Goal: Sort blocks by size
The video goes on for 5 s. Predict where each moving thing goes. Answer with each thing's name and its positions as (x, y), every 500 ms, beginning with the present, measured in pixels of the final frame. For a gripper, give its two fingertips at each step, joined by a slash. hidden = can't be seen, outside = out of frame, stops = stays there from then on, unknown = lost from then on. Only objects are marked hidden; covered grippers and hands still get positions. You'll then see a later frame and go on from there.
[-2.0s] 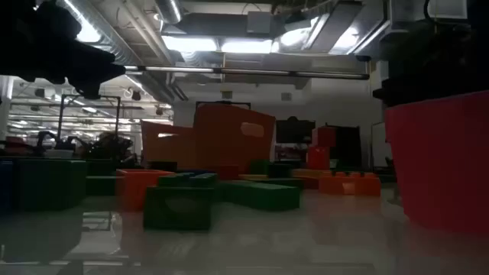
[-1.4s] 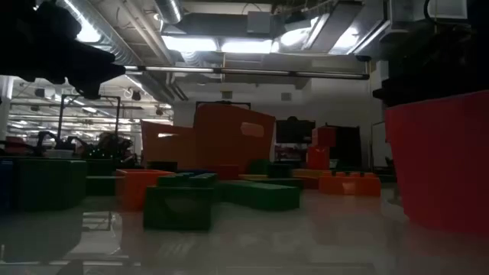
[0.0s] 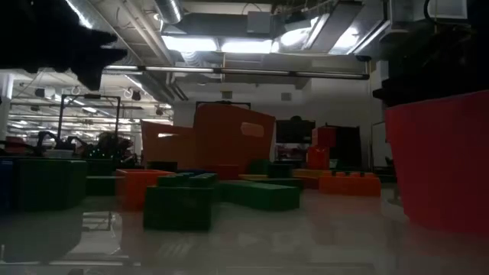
green block: (100, 168) (100, 168) (100, 168) (100, 168) (100, 168) (100, 168) (115, 148) (172, 76) (191, 94) (199, 100) hidden
robot's left gripper: (126, 51)/(118, 38) (134, 28)/(125, 15) (125, 94)/(121, 85) (99, 142)/(94, 135) (93, 167)/(87, 164) (92, 172)/(86, 170) (108, 176)/(106, 174) (189, 76)/(189, 71) (196, 101)/(199, 99) (203, 105)/(207, 103) (200, 117)/(210, 113)
robot's right gripper: (385, 86)/(376, 95) (384, 84)/(376, 93) (383, 73)/(375, 83) (384, 73)/(375, 83) (384, 73)/(375, 83) (384, 73)/(375, 83) (384, 57)/(375, 69) (384, 56)/(375, 69) stops

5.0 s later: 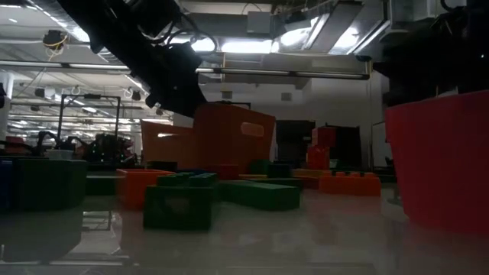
small red block: (324, 137) (324, 137) (324, 137) (324, 137) (324, 137) (324, 137) (324, 137) (322, 133) (319, 128) (315, 122) (359, 91)
robot's right gripper: (385, 53)/(375, 65) (365, 75)/(358, 82) (350, 90)/(344, 96) (342, 105)/(338, 110) (329, 108)/(326, 112) (317, 119)/(315, 121) (321, 129)/(319, 130) (324, 134)/(321, 135) (324, 135)/(322, 136) (323, 134)/(322, 135) (321, 71)/(309, 81)

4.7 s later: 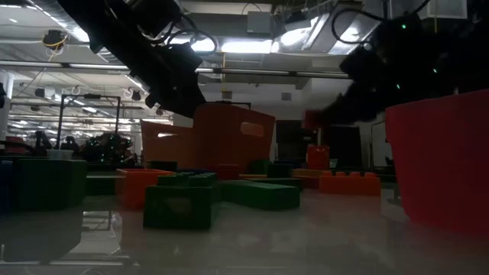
small red block: (314, 120) (389, 71) (449, 32) hidden hidden hidden hidden hidden hidden hidden hidden
small dark green block: (162, 169) (162, 169) (162, 169) (162, 169) (162, 169) (162, 169) (162, 169) (162, 169) (164, 168) (190, 136) (226, 89)
robot's left gripper: (200, 118)/(209, 114) (201, 107)/(210, 103) (200, 107)/(210, 103) (201, 107)/(210, 103) (213, 82)/(219, 78) (190, 75)/(191, 61) (161, 134)/(159, 128) (162, 162)/(162, 162) (166, 171)/(166, 174) (175, 153)/(175, 153) (268, 34)/(269, 23)
robot's right gripper: (313, 114)/(311, 117) (365, 35)/(343, 53) outside/(460, 52) outside outside/(465, 109) outside/(464, 109) outside/(448, 113) outside/(448, 113) outside/(448, 113) outside/(444, 106) (479, 16)/(400, 59)

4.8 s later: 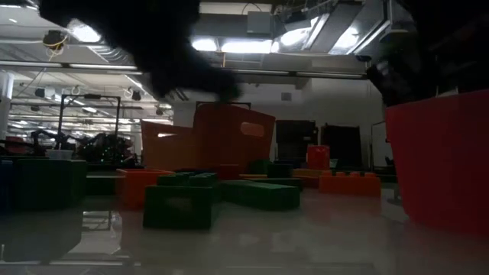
long red block: (318, 160) (318, 160) (318, 160) (318, 160) (318, 160) (318, 160) (309, 159) (299, 158) stops
robot's left gripper: (227, 86)/(228, 80) (344, 4)/outside (456, 0)/outside (425, 68)/(450, 46) (398, 34)/(422, 3) (311, 28)/(316, 4) (284, 28)/(288, 10) (283, 27)/(287, 8) (283, 28)/(286, 8) (280, 32)/(283, 13) (280, 32)/(283, 12)
robot's right gripper: outside/(426, 67) (389, 83)/(357, 90) (356, 93)/(343, 93) (341, 101)/(334, 103) (327, 113)/(328, 116) (318, 138)/(323, 139) (311, 170)/(316, 167) (302, 163)/(306, 161) (302, 163)/(306, 163) (298, 162)/(309, 164) (289, 154)/(302, 158)

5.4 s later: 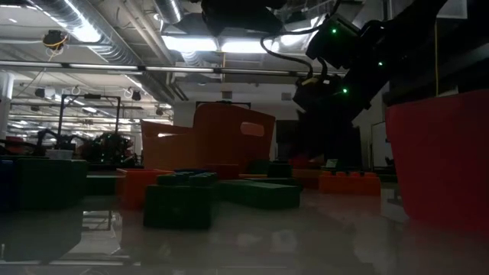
long red block: (299, 160) (296, 150) (284, 132) (257, 103) hidden hidden hidden hidden hidden hidden hidden
robot's left gripper: (279, 28)/(282, 8) (259, 36)/(264, 27) (206, 7)/outside (172, 50)/(171, 47) (157, 83)/(160, 81) (161, 119)/(161, 116) (161, 143)/(158, 142) (167, 172)/(166, 177) (169, 186)/(168, 189) (179, 156)/(179, 156) (195, 77)/(196, 72)
robot's right gripper: (291, 155)/(302, 159) (289, 150)/(294, 152) (287, 102)/(291, 104) (245, 56)/(249, 59) (241, 81)/(247, 84) (275, 35)/(278, 40) (311, 41)/(312, 47) (333, 68)/(334, 74) (350, 112)/(352, 120) (360, 130)/(367, 141) (360, 132)/(370, 144)

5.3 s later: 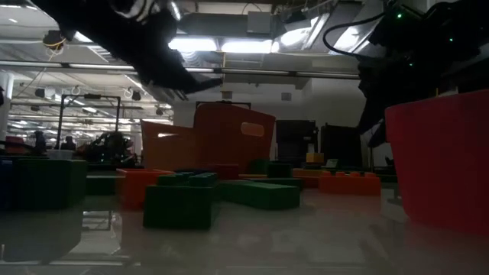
long dark green block: (349, 173) (349, 173) (349, 173) (349, 173) (349, 173) (349, 173) (349, 171) (337, 154) (278, 89) hidden hidden
robot's left gripper: (196, 91)/(199, 90) (191, 109)/(200, 107) (191, 109)/(199, 108) (181, 121)/(188, 122) (181, 123)/(188, 123) (181, 123)/(188, 123) (181, 123)/(187, 123) (181, 123)/(188, 123) (182, 117)/(189, 117) (185, 88)/(187, 81) (165, 64)/(155, 44)
robot's right gripper: (360, 131)/(371, 144) (355, 127)/(368, 141) (345, 135)/(361, 149) (331, 150)/(351, 157) (338, 158)/(359, 163) (340, 172)/(362, 176) (345, 186)/(365, 188) (339, 160)/(353, 160) (268, 91)/(278, 92) (238, 86)/(247, 90) (236, 86)/(246, 92)

